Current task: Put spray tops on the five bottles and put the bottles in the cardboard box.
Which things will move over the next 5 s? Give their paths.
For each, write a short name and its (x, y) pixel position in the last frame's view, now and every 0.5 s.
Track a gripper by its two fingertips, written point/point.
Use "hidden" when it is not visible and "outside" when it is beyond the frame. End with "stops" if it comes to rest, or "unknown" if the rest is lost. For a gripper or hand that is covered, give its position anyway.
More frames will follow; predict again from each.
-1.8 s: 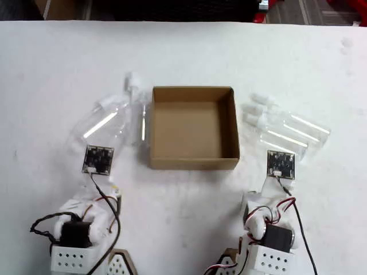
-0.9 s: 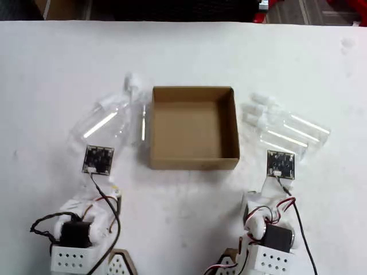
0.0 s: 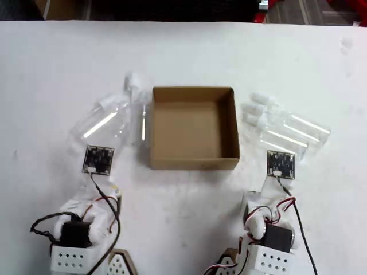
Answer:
left gripper: (106, 181)/(111, 183) (106, 181)/(111, 183) (106, 181)/(111, 183) (106, 181)/(111, 183) (106, 181)/(111, 183) (104, 181)/(110, 182) (75, 171)/(81, 172) (49, 157)/(56, 157) (61, 140)/(67, 143) (88, 122)/(95, 127) (108, 89)/(120, 97)
right gripper: (268, 182)/(274, 183) (261, 180)/(266, 180) (243, 156)/(250, 153) (228, 141)/(234, 137) (227, 146)/(231, 144) (226, 147)/(231, 146) (226, 147)/(231, 146) (226, 148)/(231, 147) (226, 150)/(231, 148) stops

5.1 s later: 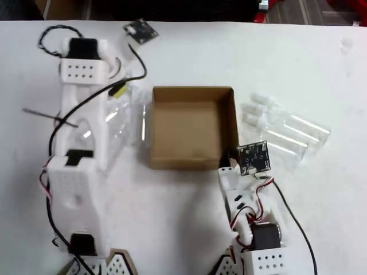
clear plastic bottle: (100, 123) (100, 123) (100, 123) (100, 123) (99, 120) (99, 113) (95, 94) (100, 100) (108, 99) (130, 97) (154, 97)
left gripper: (112, 84)/(125, 93) (118, 97)/(133, 107) (118, 100)/(133, 109) (119, 102)/(134, 111) (118, 98)/(132, 108) (116, 89)/(128, 97) (105, 60)/(117, 63) (98, 54)/(116, 57) (108, 54)/(127, 58) (131, 58)/(148, 64) (157, 65)/(172, 70)

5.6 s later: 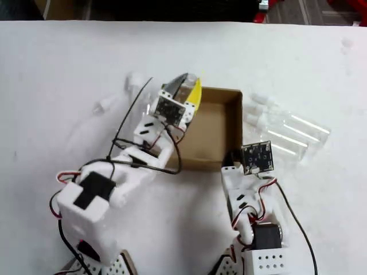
clear plastic bottle: (183, 96) (178, 95) (175, 95) (174, 95) (174, 95) (174, 95) (175, 97) stops
left gripper: (188, 73)/(200, 78) (180, 72)/(192, 77) (174, 71)/(186, 75) (172, 71)/(185, 74) (171, 71)/(184, 74) (171, 71)/(184, 73) (171, 72)/(198, 79) (165, 63)/(192, 70) (98, 92)/(130, 95) (115, 109)/(144, 114) (132, 127)/(158, 134)

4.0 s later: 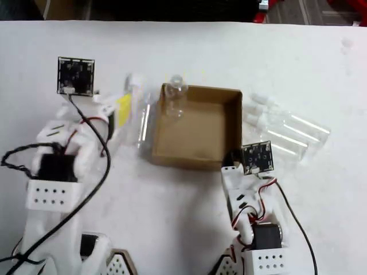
cardboard box: (198, 128) (198, 128) (198, 128) (198, 128) (198, 128) (198, 130) (197, 132) (195, 133) stops
clear plastic bottle: (176, 97) (176, 97) (176, 97) (177, 97) (177, 97) (174, 101) (171, 103) stops
left gripper: (98, 92)/(130, 95) (115, 109)/(144, 114) (132, 127)/(158, 134) (145, 135)/(171, 141) (145, 138)/(165, 142) (150, 150)/(165, 154) (150, 157)/(163, 161) (144, 155)/(157, 159) (129, 124)/(145, 128) (125, 90)/(145, 92) (132, 87)/(153, 88)

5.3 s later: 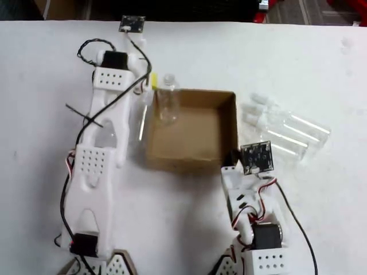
clear plastic bottle: (140, 120) (140, 121) (140, 122) (139, 122) (139, 124) (138, 126) (133, 125) (127, 117) (122, 85) (124, 61) (131, 73)
left gripper: (132, 86)/(154, 87) (132, 92)/(154, 94) (131, 95)/(152, 97) (129, 97)/(150, 99) (128, 100)/(149, 102) (128, 102)/(147, 105) (129, 102)/(145, 104) (127, 90)/(140, 92) (116, 45)/(131, 47) (107, 10)/(128, 13) (114, 23)/(135, 27)

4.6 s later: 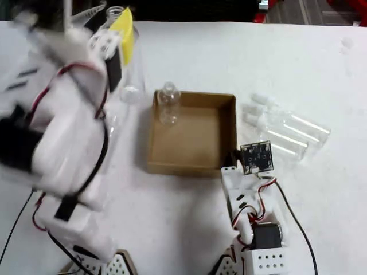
clear plastic bottle: (124, 57) (133, 76) (141, 96) (150, 115) (160, 133) (168, 146) (171, 149) stops
left gripper: (106, 4)/(128, 7) (116, 28)/(137, 32) (127, 52)/(146, 57) (139, 77)/(155, 82) (151, 103)/(166, 107) (159, 121)/(174, 126) (161, 127)/(177, 133) (134, 127)/(160, 131) (108, 126)/(143, 130) (97, 131)/(132, 136) (95, 139)/(125, 146)
right gripper: (229, 152)/(234, 150) (229, 152)/(234, 150) (229, 152)/(234, 150) (234, 149)/(239, 148) (247, 143)/(252, 143) (255, 140)/(259, 140) stops

